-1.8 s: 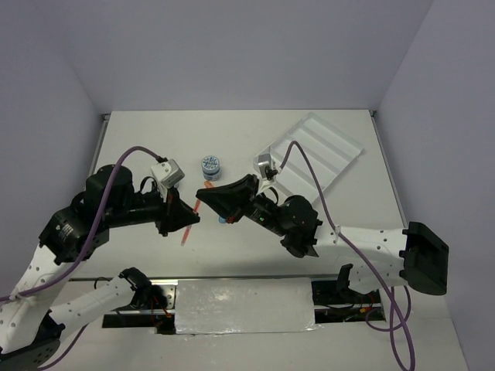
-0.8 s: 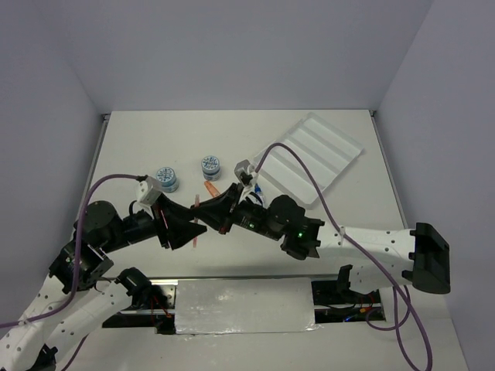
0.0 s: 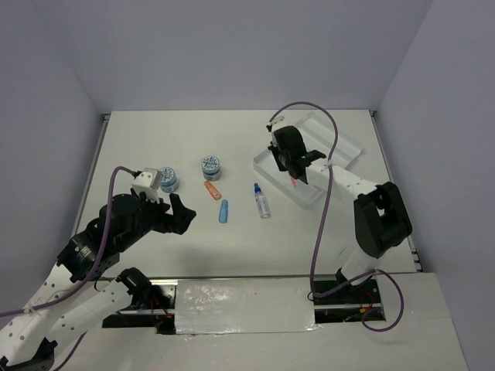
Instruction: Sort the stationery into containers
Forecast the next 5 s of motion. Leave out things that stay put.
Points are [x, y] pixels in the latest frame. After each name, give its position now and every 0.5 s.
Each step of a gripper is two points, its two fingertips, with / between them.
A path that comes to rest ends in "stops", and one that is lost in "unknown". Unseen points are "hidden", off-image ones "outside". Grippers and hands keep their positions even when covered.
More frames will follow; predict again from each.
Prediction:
short blue highlighter: [224, 211] [224, 211] [224, 211] [224, 211] [225, 211] [247, 193] [275, 169] [294, 151] hidden [305, 158] [305, 158]
robot's right gripper: [283, 159]/[284, 159] [281, 172]/[292, 166] [254, 169]/[277, 163] [218, 213]/[240, 206] [221, 214]/[231, 210] [227, 208]/[233, 206] [285, 145]/[291, 143] [290, 153]/[300, 151] [263, 162]/[285, 158] [205, 188]/[223, 179] [205, 197]/[216, 190]

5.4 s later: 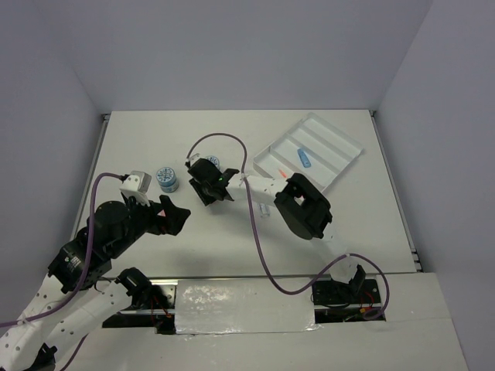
short orange highlighter: hidden [217, 171] hidden hidden [288, 151] [288, 151] [288, 151] [288, 151] hidden [288, 151] [288, 151]
short pink highlighter: [169, 220] [169, 220] [169, 220] [169, 220] [169, 220] [169, 220] hidden hidden [257, 142] hidden hidden
robot's left gripper: [164, 205]/[189, 210] [164, 205]/[189, 210] [164, 205]/[189, 210] [165, 205]/[190, 211] [164, 205]/[189, 210] [114, 212]/[139, 199] [100, 217]/[123, 202] [100, 217]/[123, 202] [102, 216]/[125, 201] [110, 211]/[134, 200] [112, 209]/[136, 199]
robot's right gripper: [205, 199]/[211, 195] [213, 206]/[218, 202] [287, 136]/[294, 134] [301, 145]/[307, 144] [291, 149]/[310, 147] [215, 184]/[238, 174] [160, 234]/[178, 218] [166, 225]/[175, 217] [208, 205]/[212, 201] [303, 149]/[309, 149] [303, 146]/[309, 146]

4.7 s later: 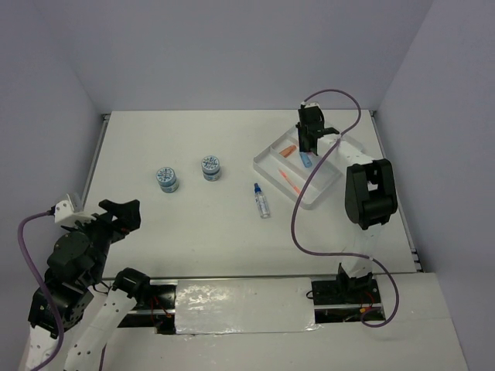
round blue-and-white jar: [211, 168] [211, 168] [211, 168] [211, 168] [212, 170] [227, 164] [307, 124] [306, 132] [307, 133] hidden [309, 134]
robot's right gripper: [306, 147]/[311, 146] [298, 147]/[311, 146] [279, 147]/[302, 145] [203, 165]/[223, 155] [199, 174]/[217, 160] [210, 166]/[224, 157] [304, 119]/[321, 121] [301, 125]/[317, 127] [298, 124]/[320, 127] [258, 121]/[281, 121] [155, 191]/[171, 172]

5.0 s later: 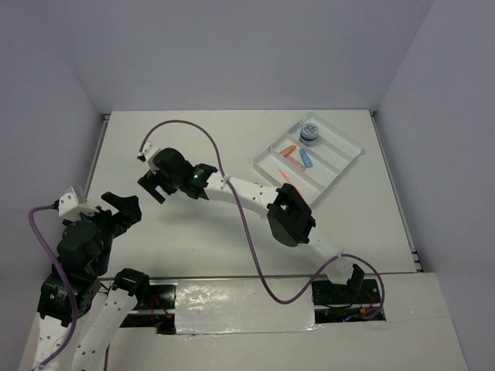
round blue-and-white jar: hidden [168, 180] [169, 180] [187, 172] [279, 121] [322, 142] [326, 142] [325, 145] stops
robot's left gripper: [109, 210]/[134, 196] [112, 208]/[136, 195] [112, 207]/[138, 195] [114, 207]/[139, 195] [117, 205]/[142, 195] [120, 203]/[146, 194] stops
robot's right gripper: [155, 192]/[171, 172] [158, 180]/[176, 165] [154, 185]/[172, 171] [168, 188]/[181, 177] [290, 111]/[308, 116] [317, 138]/[333, 145] [322, 136]/[337, 143] [318, 138]/[338, 148] [258, 150]/[282, 150] [242, 197]/[264, 192] [253, 203]/[268, 199]

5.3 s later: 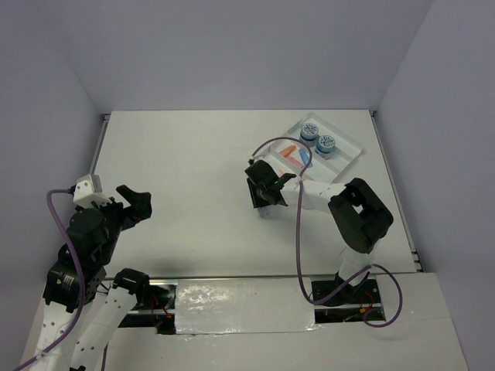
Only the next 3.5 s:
clear bottle with blue cap: [261, 201] [278, 141] [317, 121] [338, 127] hidden [334, 137] hidden [334, 136]
robot's right gripper: [256, 203]/[263, 201] [262, 157]/[269, 154] [319, 117]/[326, 115] [335, 125]/[342, 122] [336, 133]/[342, 131] [330, 132]/[350, 127] [315, 113]/[342, 114] [330, 170]/[360, 170]

